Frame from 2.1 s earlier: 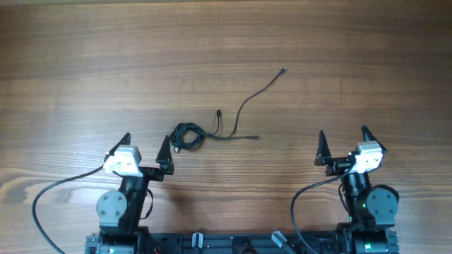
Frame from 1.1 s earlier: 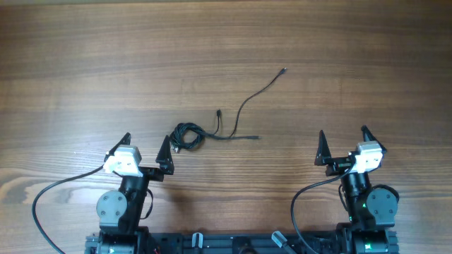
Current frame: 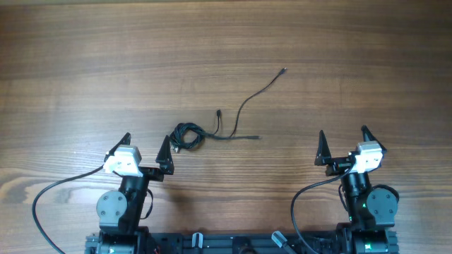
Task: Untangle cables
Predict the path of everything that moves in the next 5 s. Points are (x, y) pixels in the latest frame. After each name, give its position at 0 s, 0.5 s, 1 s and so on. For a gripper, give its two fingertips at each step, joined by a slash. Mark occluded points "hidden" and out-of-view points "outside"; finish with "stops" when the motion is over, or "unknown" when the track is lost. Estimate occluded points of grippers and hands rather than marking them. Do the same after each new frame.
tangled black cable bundle: (210, 127) (210, 127) (210, 127) (210, 127) (210, 127) (210, 127) (210, 127) (210, 127) (216, 129) (224, 134) (222, 147)
robot's left gripper: (130, 134)/(166, 136) (133, 133)/(168, 137) (127, 126)/(162, 123) (175, 111)/(207, 109) (194, 145)/(215, 129) (186, 154)/(195, 133) (185, 154)/(190, 134) (188, 155)/(192, 141) (188, 147)/(188, 147) (191, 138)/(191, 138) (197, 131)/(198, 131)

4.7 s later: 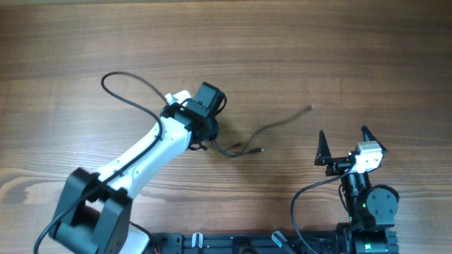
tangled black cable bundle: (226, 135) (221, 153) (219, 159) (219, 159) (219, 158) (219, 157) (214, 152) (213, 146) (214, 141) (214, 138) (220, 141)
robot's left gripper: (193, 130)/(194, 130) (192, 129)/(210, 135) (182, 141)/(215, 133) (188, 156)/(207, 136) (184, 154)/(195, 138) (184, 139)/(204, 129) (181, 134)/(183, 133) (186, 134)/(187, 134) (190, 118)/(191, 118) (191, 118)/(191, 118) (195, 120)/(195, 120)
robot's right gripper: (322, 131)/(361, 127) (322, 131)/(361, 127) (322, 131)/(361, 127) (322, 131)/(361, 127) (322, 131)/(361, 127) (322, 131)/(361, 127) (322, 131)/(361, 127) (322, 131)/(361, 127) (316, 131)/(339, 131) (301, 137)/(315, 145) (287, 113)/(299, 113)

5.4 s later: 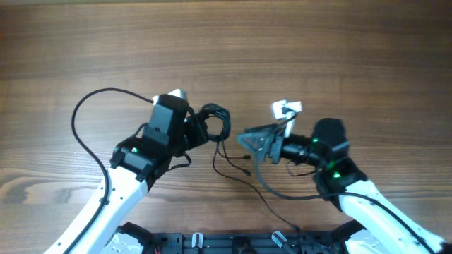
tangled black cable bundle: (224, 143) (232, 146) (232, 147) (236, 141) (239, 136) (232, 131) (223, 127) (221, 129) (223, 133) (226, 137) (229, 138)
robot's left gripper: (204, 126)/(204, 126) (214, 135)/(214, 135) (212, 133)/(212, 133) (202, 122)/(202, 122) (221, 112)/(221, 112) (239, 120)/(239, 120) (212, 114)/(212, 114) (203, 117)/(203, 117) (203, 120)/(203, 120) (214, 126)/(214, 126) (211, 125)/(212, 125)
robot's right gripper: (237, 138)/(244, 132) (231, 138)/(234, 137) (234, 137)/(235, 137) (224, 131)/(225, 131) (240, 123)/(240, 122) (253, 121)/(254, 121) (253, 120)/(260, 120) (241, 115)/(254, 109) (224, 114)/(240, 102) (222, 117)/(233, 109) (219, 118)/(236, 105)

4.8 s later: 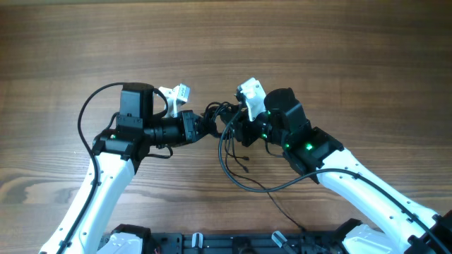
robot's left gripper: (214, 126)/(214, 126) (210, 124)/(210, 124) (212, 126)/(212, 126) (212, 125)/(212, 125) (210, 124)/(210, 124) (194, 117)/(194, 117) (216, 123)/(216, 123) (216, 123)/(216, 123) (218, 116)/(218, 116) (221, 114)/(221, 114) (209, 119)/(209, 119)
robot's right gripper: (221, 117)/(233, 109) (221, 115)/(234, 106) (222, 118)/(231, 110) (225, 115)/(230, 111) (229, 114)/(230, 114) (258, 104)/(259, 104) (233, 113)/(240, 108) (227, 121)/(233, 117) (226, 126)/(232, 122) (228, 122)/(230, 121) (233, 130)/(234, 129)

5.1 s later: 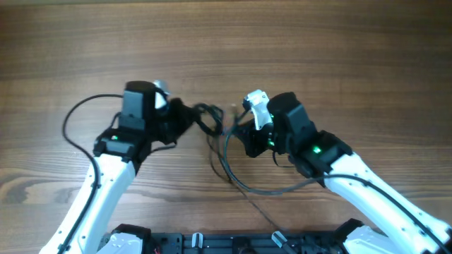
tangled black cable bundle: (220, 142) (218, 142) (228, 139) (229, 140) (230, 139) (230, 140) (231, 142) (230, 142) (233, 143) (237, 145) (240, 147)
robot's left gripper: (195, 112)/(195, 112) (196, 114)/(196, 113) (217, 110)/(217, 110) (218, 113)/(218, 113) (220, 111)/(221, 111) (221, 112)/(221, 111) (218, 111)/(218, 111) (206, 115)/(206, 114) (211, 119)/(212, 119) (221, 125)/(221, 125) (228, 118)/(228, 118)
robot's right gripper: (234, 131)/(234, 130) (229, 123)/(235, 121) (230, 127)/(237, 123) (232, 119)/(233, 118) (227, 124)/(235, 120) (225, 123)/(233, 121) (231, 123)/(231, 123) (230, 120)/(231, 120) (230, 111)/(231, 111) (243, 110)/(244, 110) (254, 127)/(271, 133)

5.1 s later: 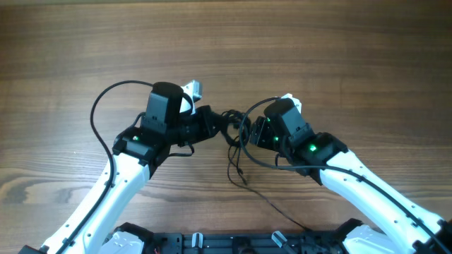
tangled black cable bundle: (241, 147) (232, 147) (232, 145) (232, 140) (232, 139) (234, 138) (235, 138) (234, 137) (238, 138) (243, 138) (230, 143)
robot's left gripper: (224, 121)/(224, 121) (216, 119)/(216, 119) (217, 120)/(217, 120) (214, 123)/(214, 123) (210, 129)/(210, 128) (213, 130)/(213, 130) (215, 131)/(215, 131) (218, 130)/(218, 130) (216, 128)/(216, 128) (212, 125)/(212, 125) (206, 123)/(206, 123)
robot's right gripper: (252, 127)/(273, 132) (234, 126)/(253, 112) (221, 139)/(238, 118) (224, 131)/(235, 117) (219, 127)/(232, 113) (227, 131)/(237, 118) (223, 123)/(230, 114) (221, 118)/(221, 118) (241, 113)/(242, 113) (245, 115)/(246, 115) (285, 94)/(285, 95)

